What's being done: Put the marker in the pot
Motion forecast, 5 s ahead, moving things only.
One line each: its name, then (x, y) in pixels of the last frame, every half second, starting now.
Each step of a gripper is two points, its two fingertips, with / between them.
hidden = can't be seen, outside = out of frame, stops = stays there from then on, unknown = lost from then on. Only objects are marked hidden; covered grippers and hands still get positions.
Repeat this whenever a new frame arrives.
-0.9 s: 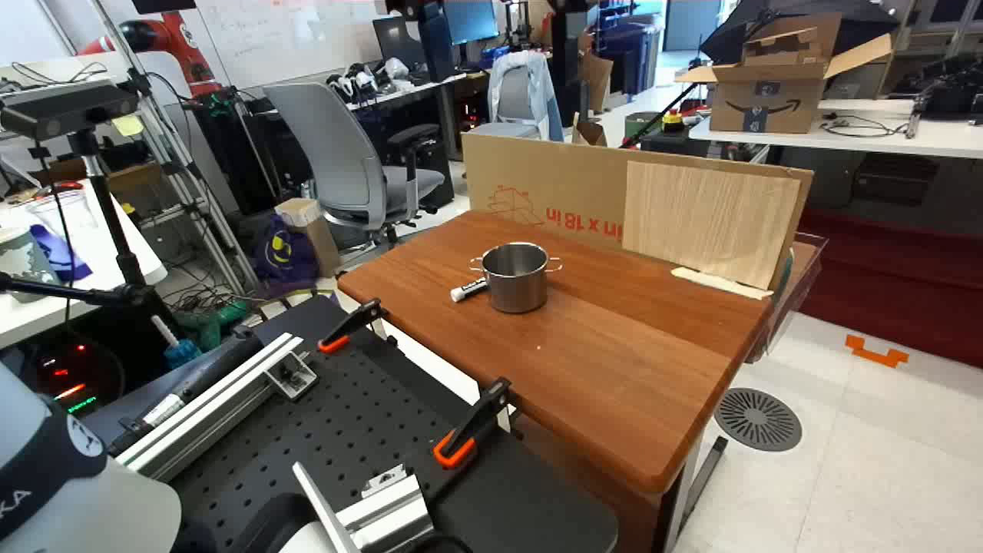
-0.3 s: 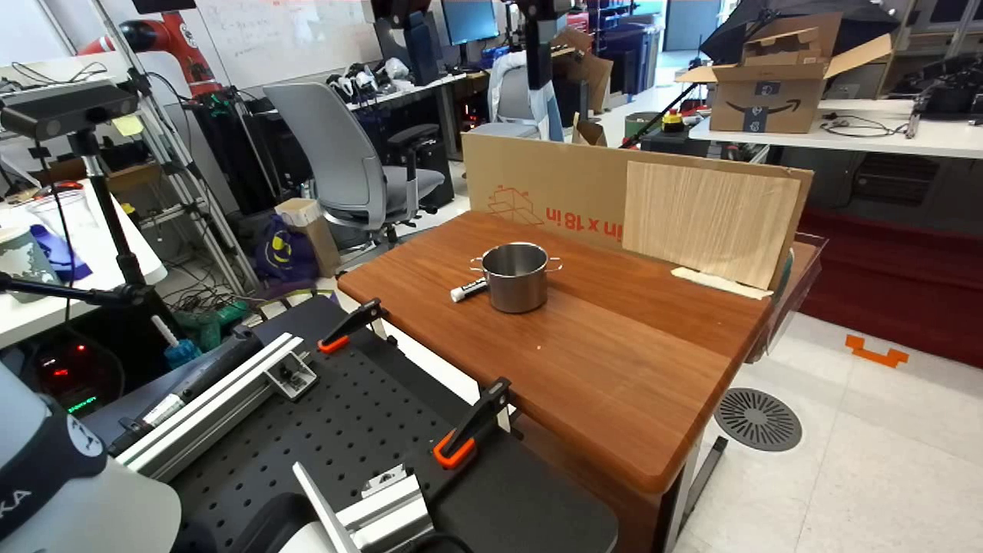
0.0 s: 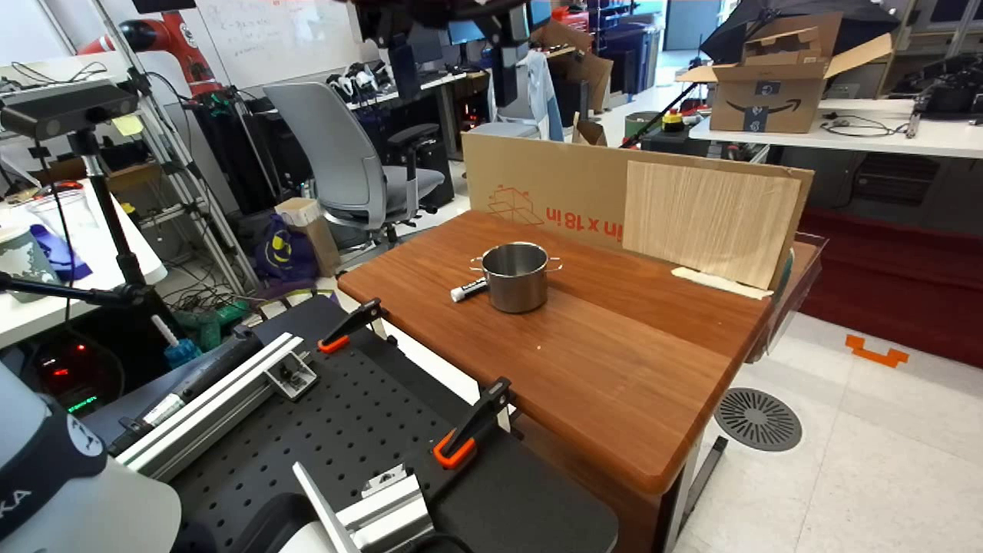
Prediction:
gripper: (506, 104)/(417, 99) (468, 173)/(402, 155) (449, 239)/(401, 213) (448, 270)/(409, 245) (467, 287)/(432, 262) (474, 306)/(442, 286) (476, 305)/(445, 288) (478, 307)/(454, 295) (473, 306)/(463, 302) stops

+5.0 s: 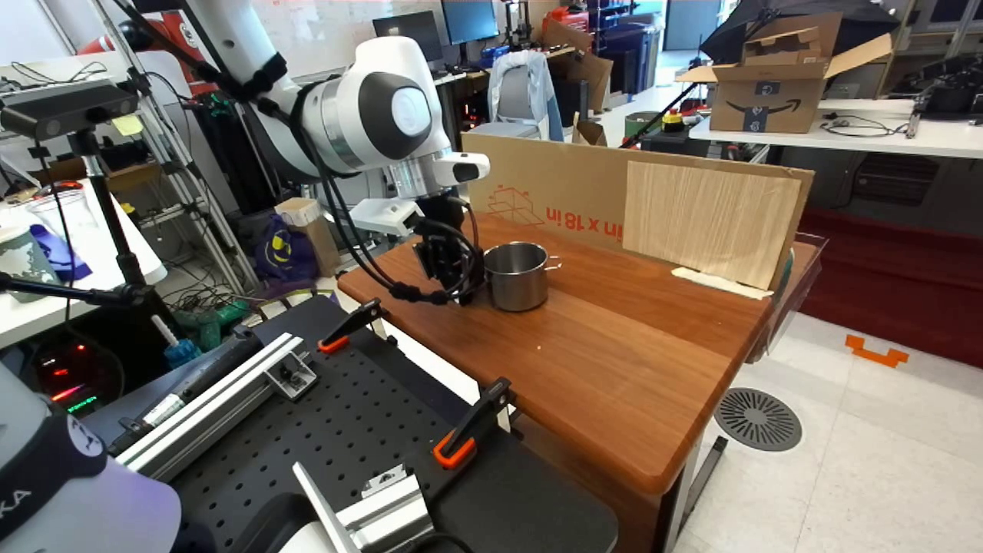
black and white marker: (475, 284) (469, 264) (458, 240) (447, 215) (440, 196) (456, 215) (472, 233) (485, 242) (497, 251) (507, 259) (508, 268)
gripper: (468, 303)/(458, 300) (462, 292)/(451, 289) (438, 260)/(427, 257) (412, 226)/(401, 222) (412, 223)/(400, 217) (421, 236)/(410, 228) (449, 251)/(438, 243) (461, 261)/(450, 253) (475, 267)/(464, 259) (487, 269)/(477, 261) (497, 273)/(475, 258)

